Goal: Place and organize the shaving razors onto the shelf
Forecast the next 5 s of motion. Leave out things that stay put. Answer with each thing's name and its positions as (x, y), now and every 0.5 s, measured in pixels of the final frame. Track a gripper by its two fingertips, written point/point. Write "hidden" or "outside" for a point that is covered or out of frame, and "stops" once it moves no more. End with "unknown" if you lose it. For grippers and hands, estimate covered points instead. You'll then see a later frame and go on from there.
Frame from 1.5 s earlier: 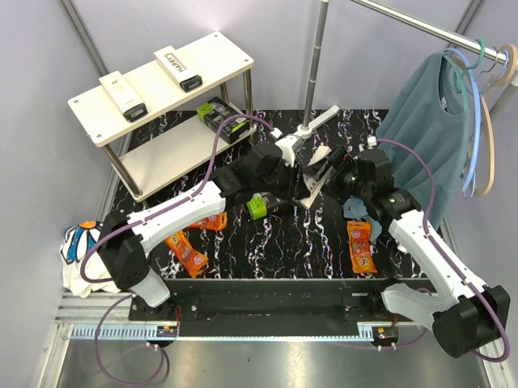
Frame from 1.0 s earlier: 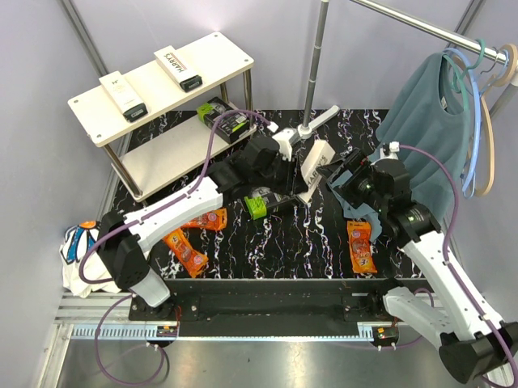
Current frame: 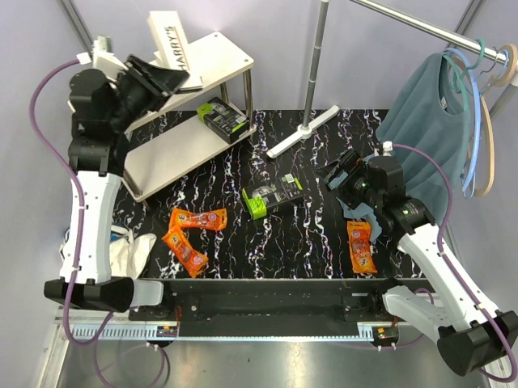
white Harry's razor box: (174, 51) (161, 56) (148, 60) (137, 64) (143, 66) (156, 73) (161, 75) (160, 75) (160, 76) (153, 78) (147, 82)
robot's left gripper: (183, 78)/(187, 72) (157, 70)/(159, 63) (147, 74)/(149, 66) (148, 86)/(151, 78) (146, 81)/(149, 71) (146, 84)/(150, 70) (148, 82)/(152, 70) (158, 47)/(158, 47) (171, 61)/(171, 61) (155, 65)/(155, 65) (151, 78)/(151, 78)
robot's right gripper: (315, 172)/(332, 189) (315, 173)/(332, 190) (314, 176)/(331, 193) (313, 178)/(330, 195) (313, 178)/(330, 195) stops

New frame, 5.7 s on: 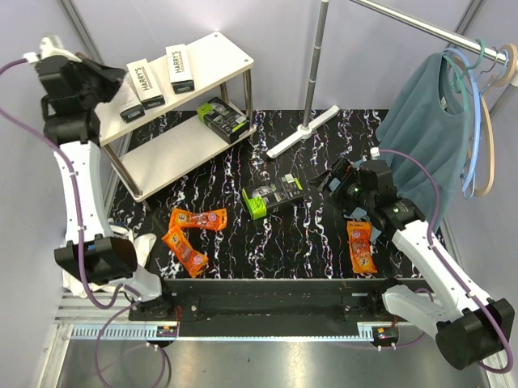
white Harry's razor box: (146, 83) (146, 83) (149, 82) (167, 76) (181, 71) (188, 68) stops
white Harry's razor box: (180, 68) (180, 68) (180, 68) (187, 65) (197, 60) (203, 57) stops
white razor box with small logo: (122, 96) (122, 96) (129, 94) (148, 87) (164, 82) (171, 79) stops
robot's left gripper: (122, 70)/(122, 70) (94, 101)/(94, 101) (110, 99)/(110, 99) (138, 91)/(138, 91) (157, 84)/(157, 84) (135, 91)/(135, 91) (132, 125)/(151, 106) (180, 198)/(199, 188) (229, 228)/(250, 226) (310, 237)/(332, 241) (337, 239)/(357, 240)
robot's right gripper: (309, 183)/(326, 199) (308, 186)/(325, 201) (308, 186)/(325, 202) (307, 187)/(325, 202) (307, 187)/(324, 202) (306, 187)/(324, 203) (310, 189)/(328, 205) (314, 199)/(334, 214) (318, 198)/(338, 214) (344, 186)/(365, 203) (350, 190)/(371, 208)

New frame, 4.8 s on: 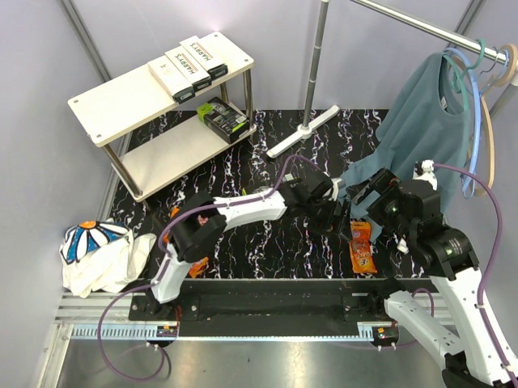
orange razor pack: (361, 247) (361, 247) (360, 246) (347, 232) (314, 207) (278, 185) (270, 183) (272, 181) stops
robot's left gripper: (330, 236)/(351, 239) (340, 241)/(359, 241) (349, 242)/(356, 241) (346, 237)/(346, 237) (302, 183)/(302, 183) (271, 179)/(271, 179) (263, 177)/(263, 177) (250, 190)/(267, 184) (262, 202)/(273, 195) (276, 197)/(276, 197) (276, 199)/(276, 199)
robot's right gripper: (348, 188)/(369, 206) (352, 189)/(373, 207) (354, 189)/(375, 207) (352, 189)/(374, 206) (330, 191)/(351, 206) (288, 193)/(306, 202) (274, 195)/(281, 199) (280, 195)/(280, 195) (280, 196)/(280, 196) (280, 195)/(280, 195) (282, 187)/(296, 195)

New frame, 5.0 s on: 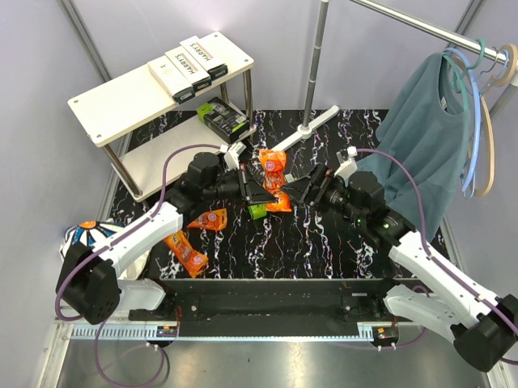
orange razor pack: (275, 180) (270, 153) (235, 97) (185, 71) (157, 74) (138, 82) (141, 86) stops
robot's left gripper: (276, 199)/(276, 199) (269, 171)/(269, 171) (238, 118)/(238, 118) (193, 92)/(193, 92) (154, 89)/(154, 89) (149, 96)/(149, 96) (151, 102)/(152, 100) (143, 102)/(151, 84) (127, 111)/(141, 88) (145, 124)/(165, 108) (180, 193)/(200, 181)
robot's right gripper: (282, 187)/(297, 195) (287, 188)/(303, 196) (288, 191)/(305, 199) (288, 192)/(305, 200) (288, 194)/(305, 203) (287, 195)/(304, 204) (287, 196)/(304, 205) (286, 196)/(304, 205) (286, 196)/(304, 205) (286, 197)/(304, 205) (276, 205)/(294, 214)

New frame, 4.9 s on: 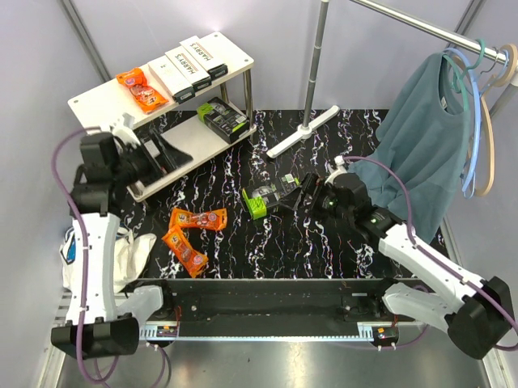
orange razor pack: (185, 251) (185, 251) (185, 251) (185, 251) (185, 251) (187, 248) (197, 239) (215, 229) (235, 207) stops
robot's left gripper: (171, 168)/(191, 156) (188, 225)/(207, 213) (184, 214)/(204, 200) (159, 184)/(179, 169) (160, 183)/(180, 168) (161, 181)/(180, 167) (167, 185)/(185, 171) (175, 198)/(192, 185) (206, 212)/(221, 203) (226, 204)/(232, 201) (231, 204)/(231, 204)
robot's right gripper: (280, 201)/(298, 210) (253, 218)/(273, 224) (212, 239)/(233, 241) (181, 251)/(205, 250) (177, 257)/(199, 253) (195, 261)/(195, 261) (207, 250)/(207, 250) (223, 239)/(223, 239) (238, 219)/(238, 219) (234, 218)/(234, 218) (233, 219)/(237, 220)

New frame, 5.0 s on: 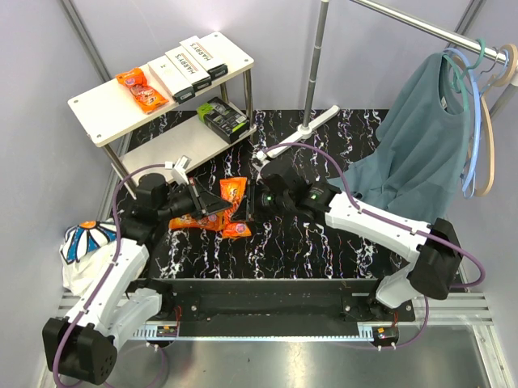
orange razor pack: (235, 208) (236, 209) (228, 185) (202, 131) (159, 88) (124, 83) (110, 92) (119, 94) (122, 97) stops
robot's left gripper: (231, 204)/(231, 204) (232, 206)/(232, 206) (226, 184)/(226, 184) (201, 129)/(201, 129) (159, 79)/(159, 79) (114, 76)/(114, 76) (96, 96)/(96, 96) (107, 97)/(107, 96) (114, 99)/(116, 90) (102, 101)/(110, 77) (116, 86)/(135, 67)
robot's right gripper: (233, 219)/(237, 220) (232, 213)/(254, 215) (236, 213)/(258, 215) (237, 213)/(259, 215) (237, 215)/(260, 217) (236, 222)/(259, 226) (236, 224)/(258, 228) stops

